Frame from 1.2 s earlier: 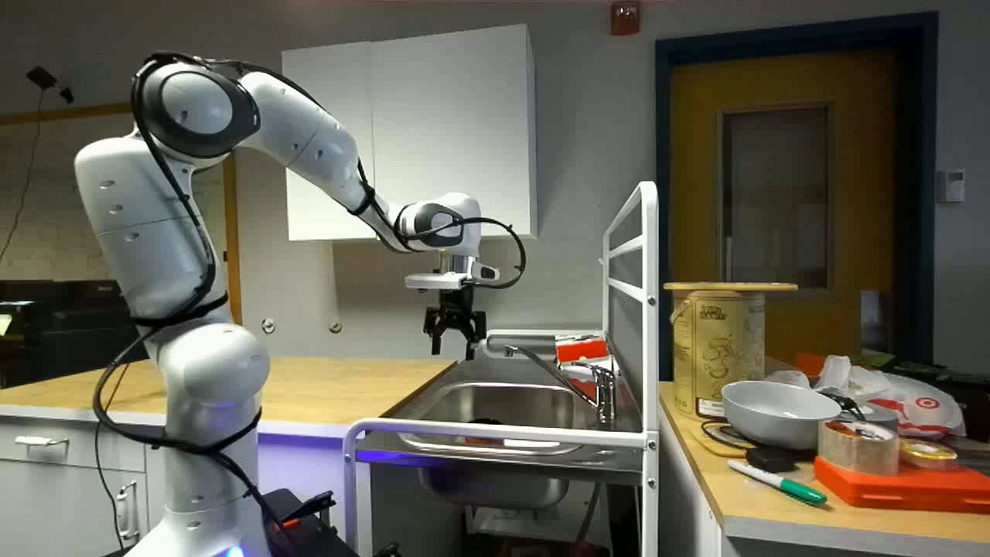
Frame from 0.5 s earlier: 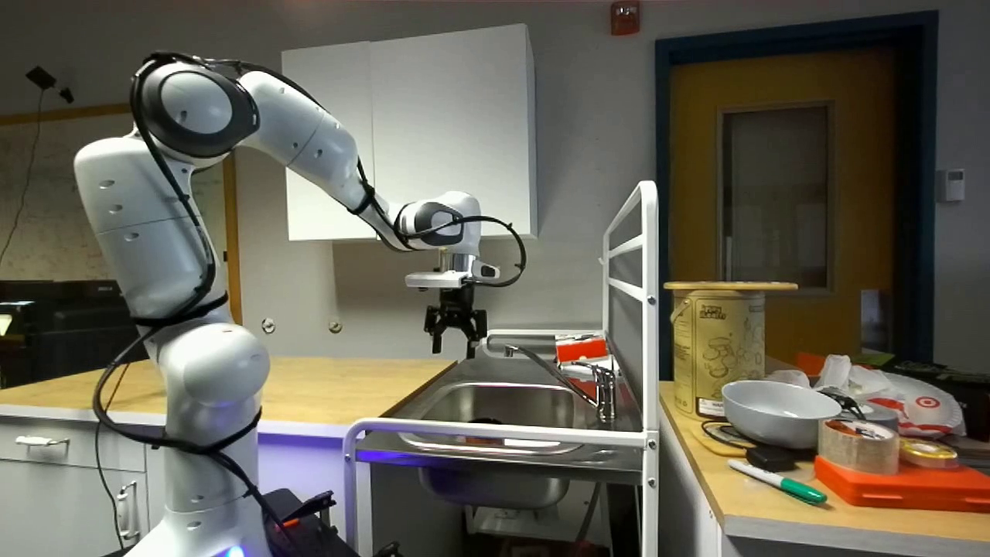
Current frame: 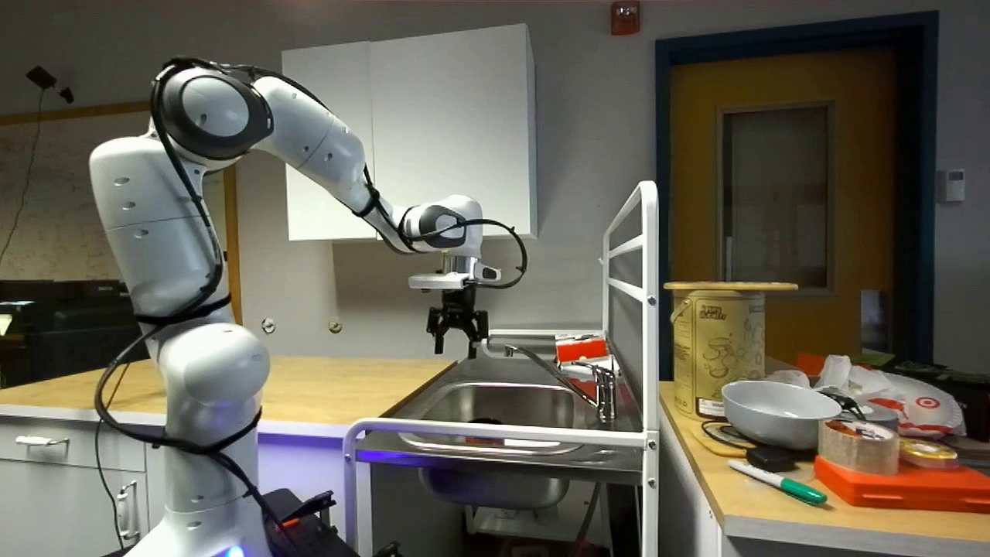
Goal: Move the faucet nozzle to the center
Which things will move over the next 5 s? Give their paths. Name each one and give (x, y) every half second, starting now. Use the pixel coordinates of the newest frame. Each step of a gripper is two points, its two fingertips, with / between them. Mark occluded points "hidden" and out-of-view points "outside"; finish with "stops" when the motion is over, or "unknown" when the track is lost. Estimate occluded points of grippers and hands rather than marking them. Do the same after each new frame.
gripper: (472, 359)/(440, 354) (485, 342)/(462, 338) (512, 341)/(500, 335) (521, 346)/(519, 340) (518, 340)/(519, 333) (514, 346)/(517, 341) (512, 362)/(517, 357) (512, 369)/(514, 367) (512, 370)/(513, 369) (511, 373)/(512, 372) (509, 382)/(510, 381)

